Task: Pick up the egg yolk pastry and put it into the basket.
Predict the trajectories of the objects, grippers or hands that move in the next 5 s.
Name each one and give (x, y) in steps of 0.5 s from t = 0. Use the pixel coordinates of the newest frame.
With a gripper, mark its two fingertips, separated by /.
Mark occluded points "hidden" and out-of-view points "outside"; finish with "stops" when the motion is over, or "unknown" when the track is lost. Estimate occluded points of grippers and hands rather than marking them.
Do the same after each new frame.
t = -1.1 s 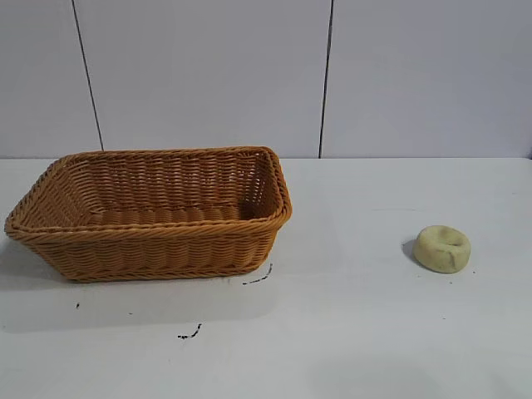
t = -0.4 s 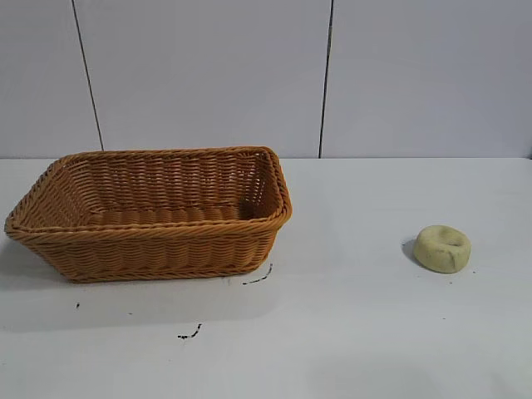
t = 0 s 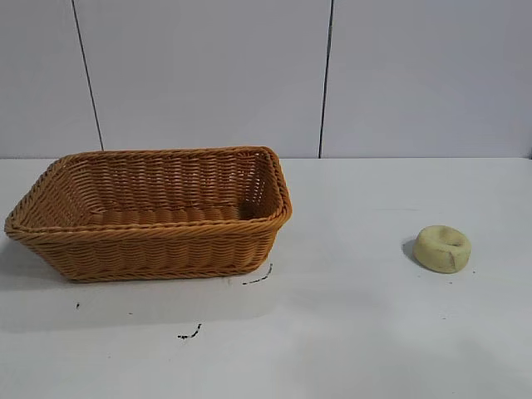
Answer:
pale yellow egg yolk pastry: (441, 249) (441, 249) (441, 249) (441, 249) (441, 249) (443, 239) (446, 221) (447, 125) (363, 76) (241, 118) (177, 170)
black robot gripper: outside outside (480, 173)/(530, 166) (438, 207)/(516, 201) (416, 242)/(492, 236) (418, 247)/(479, 239) (434, 230)/(470, 217) (437, 135)/(470, 119) (353, 86)/(385, 67) (233, 129)/(261, 112) (181, 161)/(214, 146)

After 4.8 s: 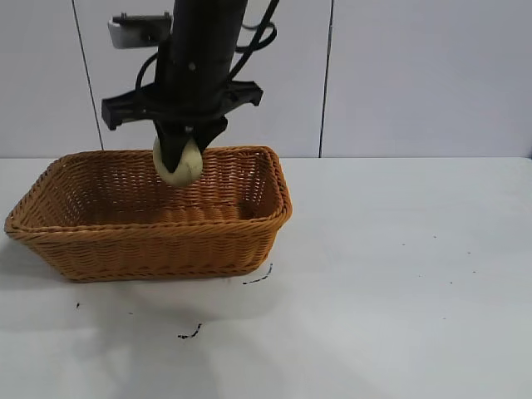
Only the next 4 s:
pale yellow egg yolk pastry: (177, 160) (177, 181) (178, 202) (178, 219) stops
black robot gripper: (170, 172)/(195, 156) (193, 149)/(235, 135) (215, 126)/(274, 113) (233, 107)/(306, 96) outside outside outside outside outside

